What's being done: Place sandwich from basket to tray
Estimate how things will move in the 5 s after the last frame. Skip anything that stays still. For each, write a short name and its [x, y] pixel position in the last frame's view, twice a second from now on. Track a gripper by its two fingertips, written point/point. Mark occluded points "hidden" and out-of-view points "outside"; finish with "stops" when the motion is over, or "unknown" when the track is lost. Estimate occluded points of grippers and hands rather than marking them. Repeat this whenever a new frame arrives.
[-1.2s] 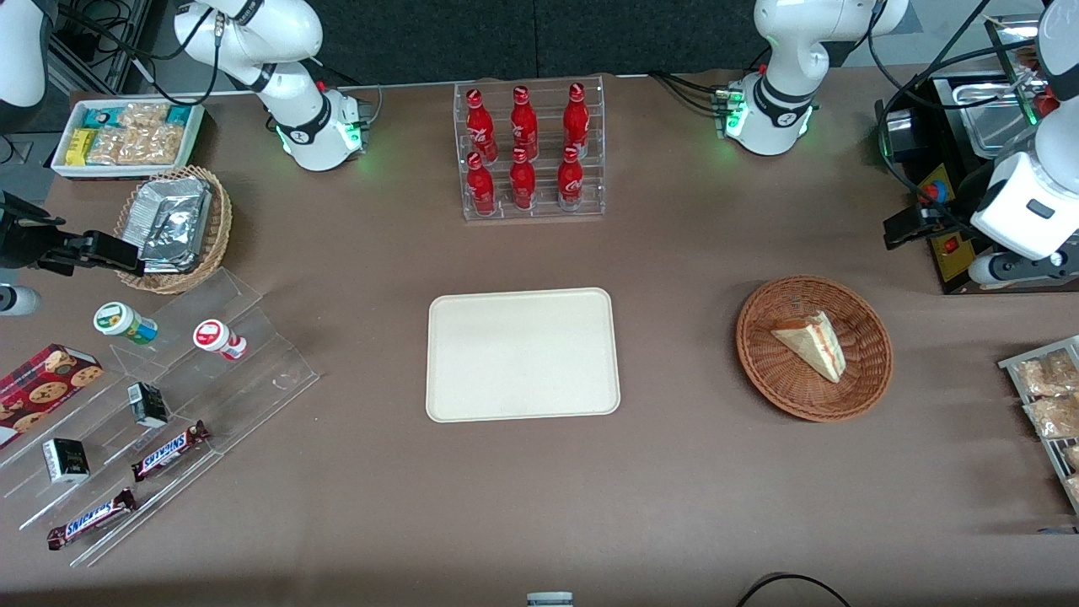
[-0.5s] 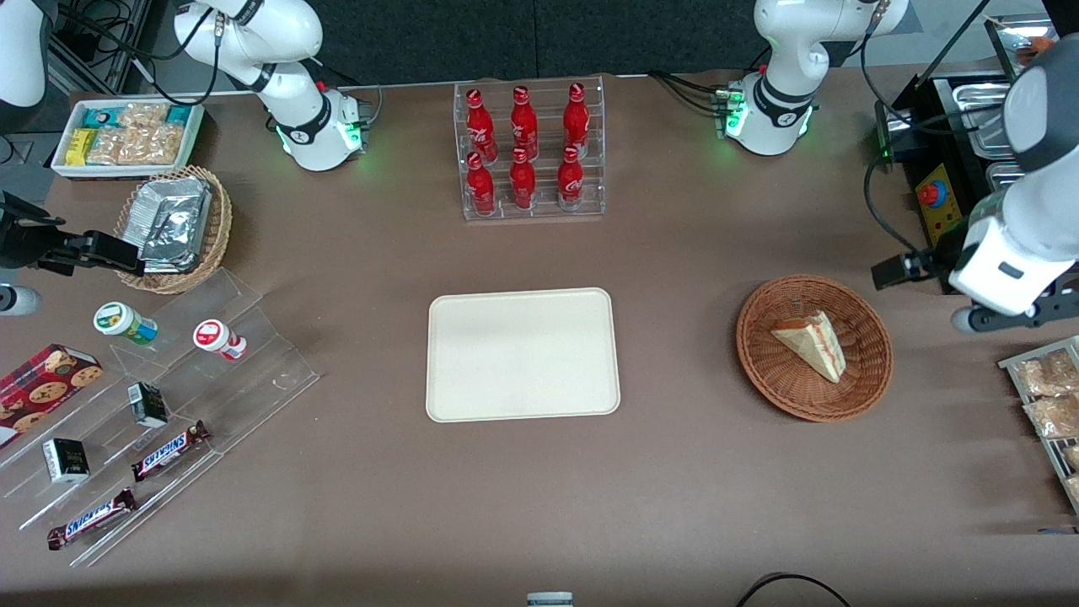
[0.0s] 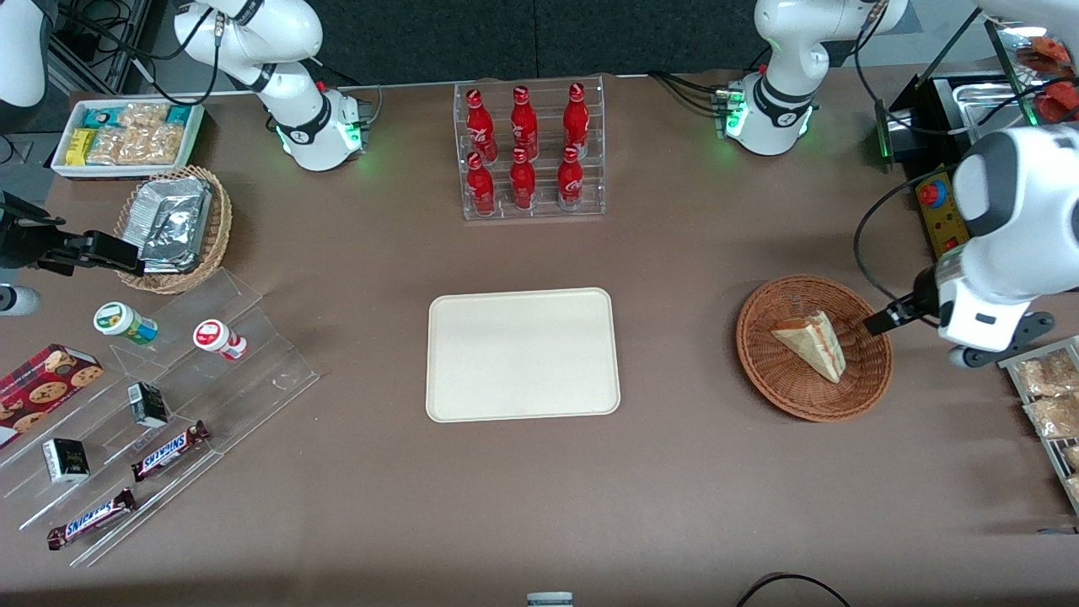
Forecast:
triangular sandwich: [813, 344] [813, 344] [813, 345] [813, 347] [813, 351] [792, 338] [694, 349] [601, 358] [543, 359] stops
gripper: [871, 325]/[919, 300] [838, 351]/[865, 316] [828, 354]/[845, 315] [808, 349]/[827, 312] [812, 346]/[820, 328] [799, 323]/[804, 317] [684, 317]/[691, 313] [572, 337]/[579, 335] [539, 338]/[546, 337] [533, 339]/[549, 337] [512, 336]/[560, 330]

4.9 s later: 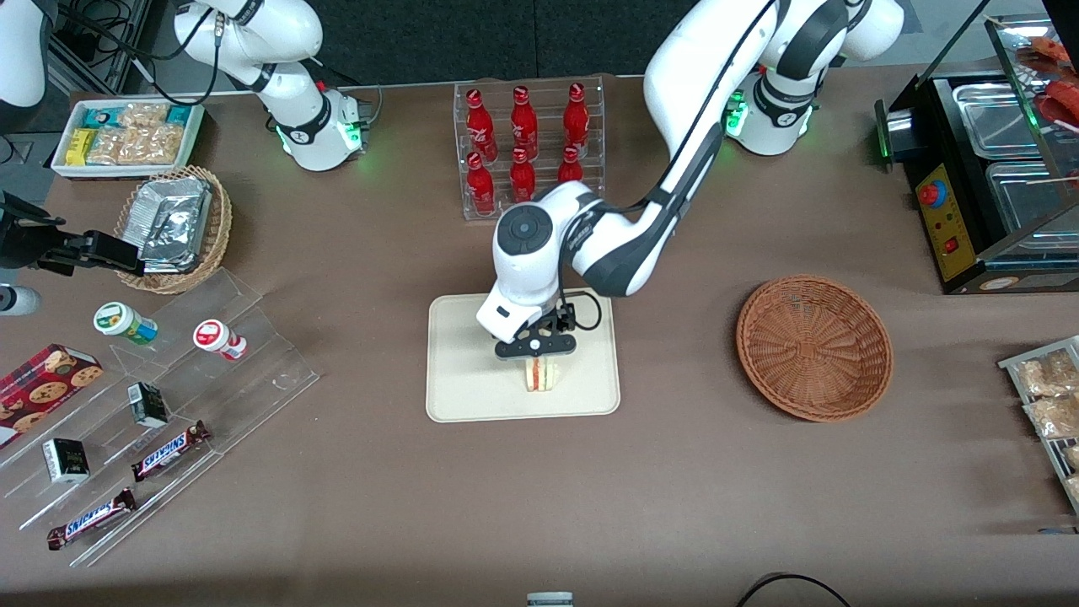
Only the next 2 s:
gripper: [514, 342]/[554, 337] [548, 320]/[602, 309] [685, 299]/[747, 279] [879, 252]/[949, 236] [907, 206]/[978, 197]

